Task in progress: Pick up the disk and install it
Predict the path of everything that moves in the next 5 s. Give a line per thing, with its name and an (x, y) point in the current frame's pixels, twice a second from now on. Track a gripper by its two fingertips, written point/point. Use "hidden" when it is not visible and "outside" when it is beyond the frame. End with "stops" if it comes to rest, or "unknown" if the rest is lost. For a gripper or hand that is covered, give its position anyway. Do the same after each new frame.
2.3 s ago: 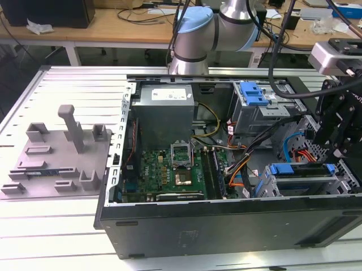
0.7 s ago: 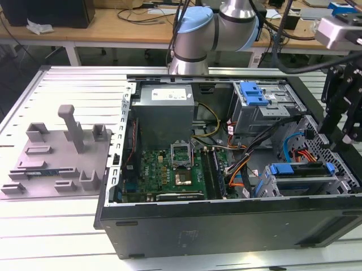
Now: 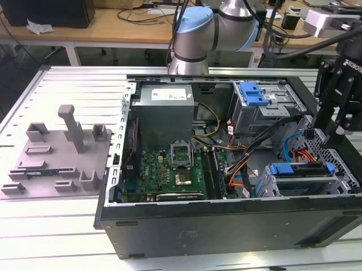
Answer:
gripper: (321, 126)/(334, 141) (315, 125)/(325, 137) (308, 124)/(317, 134) (308, 125)/(315, 133) (310, 128)/(314, 133) (310, 129)/(314, 134) (306, 124)/(310, 128) (312, 129)/(316, 132) (308, 127)/(313, 130) (309, 130)/(314, 133) (308, 131)/(312, 134)

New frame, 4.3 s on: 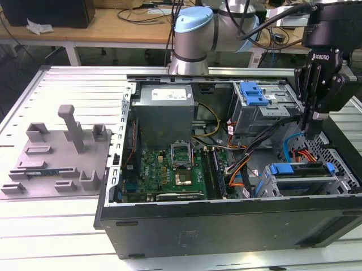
gripper: (309, 128)/(313, 131) (308, 131)/(313, 133) (307, 132)/(311, 134) (304, 132)/(308, 135) (302, 132)/(306, 135) (301, 133)/(303, 135) (301, 134)/(302, 135) (301, 134)/(302, 135) (301, 134)/(302, 135) (301, 134)/(302, 135) (305, 134)/(307, 136)

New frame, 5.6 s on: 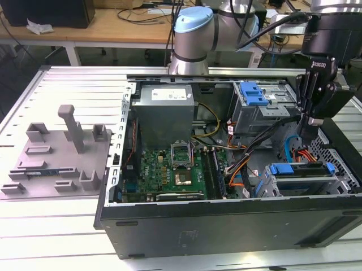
gripper: (307, 135)/(309, 136) (307, 137)/(308, 139) (306, 140)/(308, 142) (306, 141)/(308, 143) (306, 144)/(308, 146) (307, 146)/(308, 148) (306, 146)/(308, 149) (308, 146)/(309, 149) (309, 148)/(310, 150) (310, 150)/(311, 153) (310, 151)/(311, 154)

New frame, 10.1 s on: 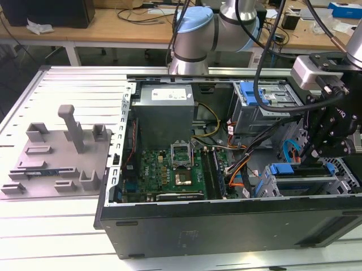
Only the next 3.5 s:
gripper: (307, 156)/(309, 159) (308, 156)/(309, 159) (307, 157)/(308, 160) (306, 158)/(308, 161) (306, 159)/(307, 162) (306, 160)/(307, 163) (307, 150)/(313, 162) (310, 143)/(317, 155)

